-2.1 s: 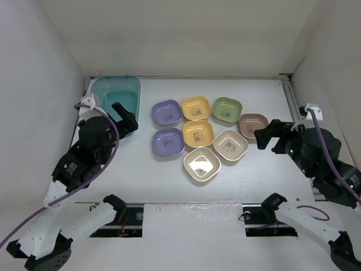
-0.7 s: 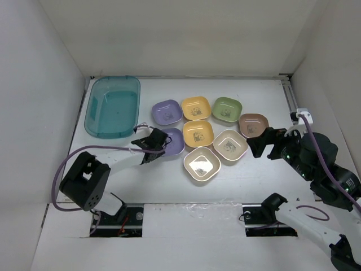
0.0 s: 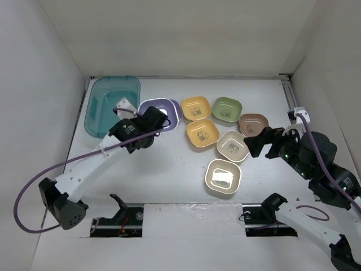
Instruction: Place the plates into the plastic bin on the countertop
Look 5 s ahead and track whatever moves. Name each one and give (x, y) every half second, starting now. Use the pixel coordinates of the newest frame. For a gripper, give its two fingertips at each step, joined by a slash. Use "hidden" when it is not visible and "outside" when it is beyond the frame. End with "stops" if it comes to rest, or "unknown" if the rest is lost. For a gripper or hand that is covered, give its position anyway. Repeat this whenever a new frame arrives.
purple plate: (159, 115) (100, 91) (118, 91) (119, 98) (119, 98) (119, 98) (119, 98) (119, 98) (119, 98) hidden hidden
purple plate: (167, 112) (167, 112) (167, 112) (167, 112) (167, 112) (167, 112) (167, 112) (157, 105) (128, 83) (124, 90) (119, 97)
robot's left gripper: (145, 129)/(145, 129) (91, 106)/(91, 105) (108, 102)/(110, 100) (115, 88)/(128, 73) (164, 117)/(180, 107) (158, 126)/(172, 116) (159, 125)/(161, 124) (154, 114)/(155, 113) (106, 95)/(106, 94) (109, 109)/(111, 105) (112, 97)/(120, 79)
robot's right gripper: (245, 138)/(265, 134) (233, 144)/(252, 139) (230, 145)/(248, 140) (228, 144)/(246, 140) (227, 143)/(245, 138) (229, 142)/(247, 138) (228, 142)/(246, 138) stops

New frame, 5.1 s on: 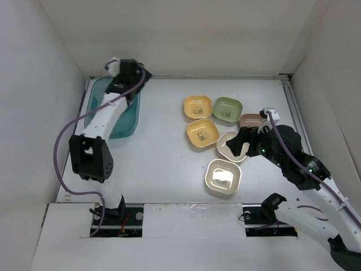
yellow plate: (202, 133) (200, 133) (190, 132) (146, 105) (117, 88) (116, 93) (117, 97) stops
yellow plate: (198, 107) (198, 107) (198, 107) (198, 107) (198, 107) (198, 107) (198, 107) (198, 107) (196, 106) (154, 84) (112, 74)
robot's left gripper: (135, 91)/(147, 76) (177, 137)/(194, 132) (179, 135)/(179, 135) (125, 110)/(126, 109) (102, 88)/(102, 88) (100, 99)/(110, 88) (153, 72)/(171, 63) (178, 104)/(194, 101) (182, 108)/(186, 107) (155, 92)/(155, 91) (89, 88)/(90, 88)
robot's right gripper: (227, 142)/(246, 138) (234, 135)/(254, 136) (235, 136)/(254, 136) (230, 135)/(249, 134) (225, 137)/(243, 135) (222, 138)/(240, 135) (227, 134)/(246, 134) (230, 134)/(249, 133) stops

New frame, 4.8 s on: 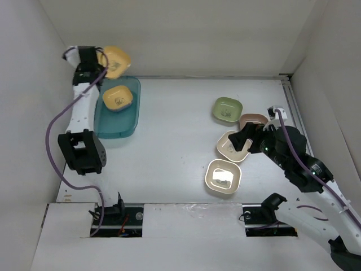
yellow plate: (113, 62) (111, 86) (117, 97) (117, 97) (117, 97) (117, 97) (117, 97) (117, 97) hidden hidden hidden
cream plate: (223, 176) (223, 176) (223, 176) (223, 176) (222, 175) (202, 156) (162, 118) (109, 79) (116, 95) stops
cream plate: (234, 146) (234, 146) (234, 146) (234, 146) (234, 146) (237, 143) (245, 134) stops
brown plate: (254, 126) (254, 126) (254, 126) (254, 126) (254, 126) (258, 121) (269, 108) stops
robot's left gripper: (102, 73)/(103, 73) (99, 94)/(99, 93) (97, 100)/(109, 87) (192, 125)/(213, 126) (196, 164)/(214, 170) (200, 163)/(200, 163) (145, 121)/(145, 120) (93, 87)/(93, 86) (99, 101)/(109, 90) (175, 91)/(194, 85) (215, 138)/(234, 141)
robot's right gripper: (230, 135)/(248, 134) (227, 138)/(245, 135) (226, 139)/(244, 136) (250, 125)/(271, 129) (253, 126)/(274, 129) (249, 128)/(270, 131) (239, 124)/(259, 125) (223, 129)/(242, 129) (219, 129)/(238, 127) (238, 121)/(259, 124) (257, 120)/(279, 125)

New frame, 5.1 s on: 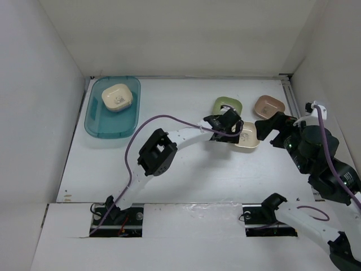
cream plate: (245, 134) (231, 138) (195, 132) (131, 90) (115, 95) stops
green plate: (227, 110) (227, 110) (227, 110) (227, 110) (227, 110) (227, 109) (226, 109) (213, 103) (152, 79) (115, 83) (116, 96)
robot's left gripper: (216, 138)/(234, 140) (216, 140)/(219, 140) (184, 136)/(184, 136) (119, 101)/(119, 100) (100, 105)/(107, 91) (162, 88)/(179, 78) (201, 110)/(218, 110) (208, 109)/(210, 109) (158, 97)/(158, 97) (104, 98)/(104, 97) (101, 110)/(110, 94)
robot's right gripper: (257, 121)/(279, 126) (256, 123)/(277, 127) (254, 124)/(275, 127) (242, 125)/(262, 126) (239, 126)/(260, 127) (238, 125)/(258, 125) (244, 123)/(265, 125) (237, 119)/(258, 122) (229, 111)/(247, 116) (233, 110)/(248, 118) (252, 91)/(267, 101)

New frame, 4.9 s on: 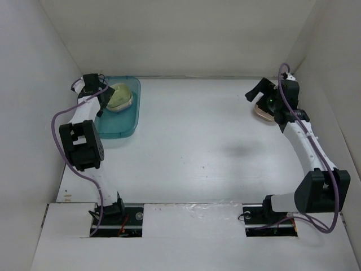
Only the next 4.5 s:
brown plate: (269, 108) (269, 108) (269, 108) (246, 96) (205, 97) (184, 92) (117, 86) (114, 92) stops
robot's left gripper: (102, 110)/(111, 95) (111, 89)/(124, 73) (141, 88)/(158, 77) (167, 89)/(186, 83) (181, 103)/(200, 99) (178, 95)/(178, 95) (98, 94)/(98, 94) (98, 100)/(105, 89) (91, 76)/(106, 59) (90, 134)/(107, 120)
robot's right gripper: (247, 94)/(262, 104) (272, 105)/(285, 117) (272, 113)/(282, 121) (265, 107)/(265, 107) (220, 102)/(220, 102) (212, 99)/(231, 103) (218, 108)/(235, 113) (216, 110)/(233, 113) (209, 107)/(230, 107) (257, 117)/(281, 119)

